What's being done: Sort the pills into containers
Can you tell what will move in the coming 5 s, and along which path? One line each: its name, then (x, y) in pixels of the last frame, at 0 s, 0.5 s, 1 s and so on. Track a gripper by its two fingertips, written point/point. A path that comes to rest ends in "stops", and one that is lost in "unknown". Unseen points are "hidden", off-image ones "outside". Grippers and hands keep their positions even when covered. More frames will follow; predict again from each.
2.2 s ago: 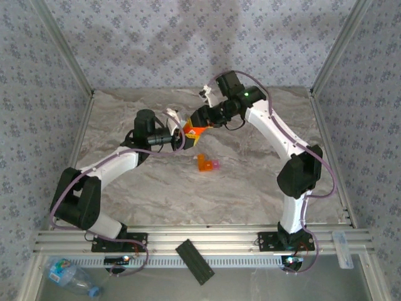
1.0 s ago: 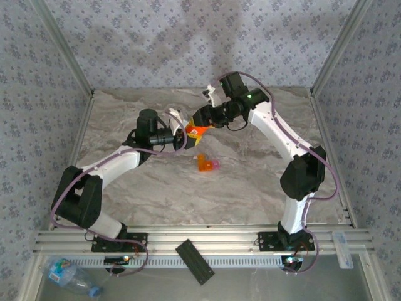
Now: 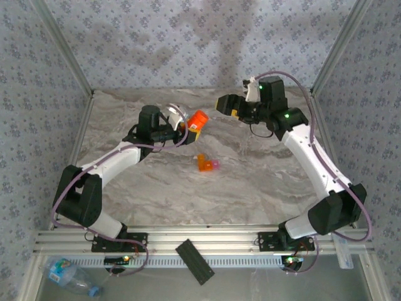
robot's right gripper: (216, 105)/(229, 112) (200, 109)/(213, 116) (197, 111)/(209, 117) (200, 115)/(211, 121) (198, 114)/(208, 120) (199, 115)/(206, 119) (198, 119)/(204, 116) (208, 105)/(220, 111) (195, 112)/(208, 120) (195, 114)/(204, 119) (194, 118)/(201, 117)

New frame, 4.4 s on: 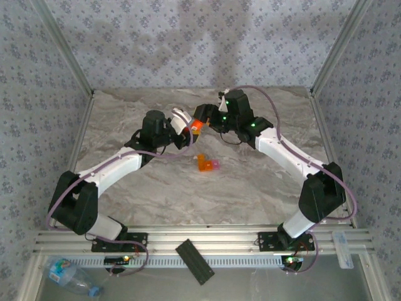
robot's right gripper: (195, 114)/(204, 120) (195, 116)/(201, 117) (197, 118)/(207, 116) (204, 109)/(216, 117) (195, 111)/(207, 119) (196, 114)/(203, 118) (195, 118)/(201, 117) (206, 107)/(217, 110) (198, 113)/(211, 120) (195, 113)/(206, 119) (196, 115)/(206, 119)

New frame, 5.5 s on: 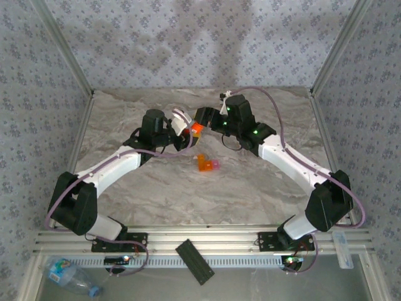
robot's left gripper: (193, 126)/(199, 135) (193, 125)/(200, 133) (194, 125)/(200, 134) (194, 125)/(200, 134) (195, 125)/(201, 134) (198, 130)/(202, 139) (195, 125)/(200, 134) (194, 125)/(200, 133) (195, 126)/(201, 135) (196, 127)/(201, 136) (198, 133)/(203, 141)
robot's right gripper: (196, 115)/(208, 120) (194, 120)/(203, 123) (196, 116)/(207, 119) (197, 115)/(207, 117) (199, 115)/(206, 117) (200, 121)/(208, 117) (207, 112)/(219, 117) (197, 114)/(209, 119) (198, 115)/(209, 120) (198, 117)/(204, 117) (201, 125)/(208, 120)

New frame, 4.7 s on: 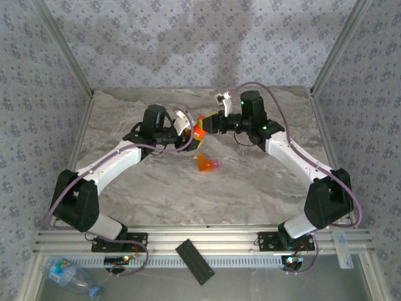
orange bottle cap: (202, 120) (202, 119) (202, 119) (202, 120) (202, 120) (204, 121) (207, 122) (207, 121) (208, 119) (222, 111) (240, 130)
robot's left gripper: (197, 131)/(202, 139) (196, 130)/(201, 139) (195, 128)/(200, 137) (195, 129)/(200, 137) (195, 129)/(200, 138) (198, 134)/(201, 143) (197, 134)/(201, 142) (195, 129)/(200, 137) (197, 130)/(202, 139) (196, 128)/(201, 137) (189, 127)/(196, 135)
robot's right gripper: (199, 122)/(205, 120) (205, 125)/(213, 123) (205, 115)/(216, 120) (196, 119)/(208, 124) (197, 120)/(204, 123) (203, 127)/(207, 124) (203, 127)/(207, 125) (203, 121)/(206, 121) (206, 124)/(210, 121) (215, 113)/(219, 112) (241, 129)/(249, 131)

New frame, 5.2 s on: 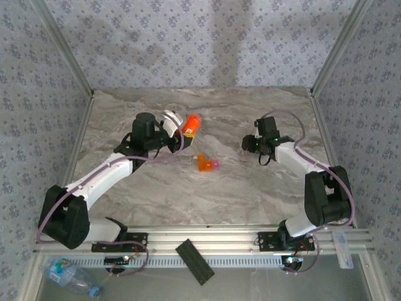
orange pill bottle: (189, 128) (188, 128) (187, 128) (187, 128) (187, 128) (186, 131) (187, 143) (190, 156) (191, 167) stops
orange bottle cap: (247, 146) (248, 150) (249, 154) (249, 156) (249, 156) (249, 156) (249, 156) (249, 156) hidden hidden hidden
robot's left gripper: (187, 126)/(194, 135) (185, 127)/(192, 135) (184, 127)/(192, 135) (184, 126)/(191, 134) (184, 126)/(191, 135) (183, 128)/(190, 137) (183, 144)/(190, 152) (186, 155)/(193, 162) (187, 169)/(194, 176) stops
robot's right gripper: (246, 143)/(254, 145) (244, 153)/(255, 155) (243, 148)/(264, 153) (257, 136)/(280, 140) (264, 135)/(287, 140) (244, 139)/(267, 141) (222, 147)/(242, 149) (215, 153)/(230, 154) (215, 158)/(228, 158) stops

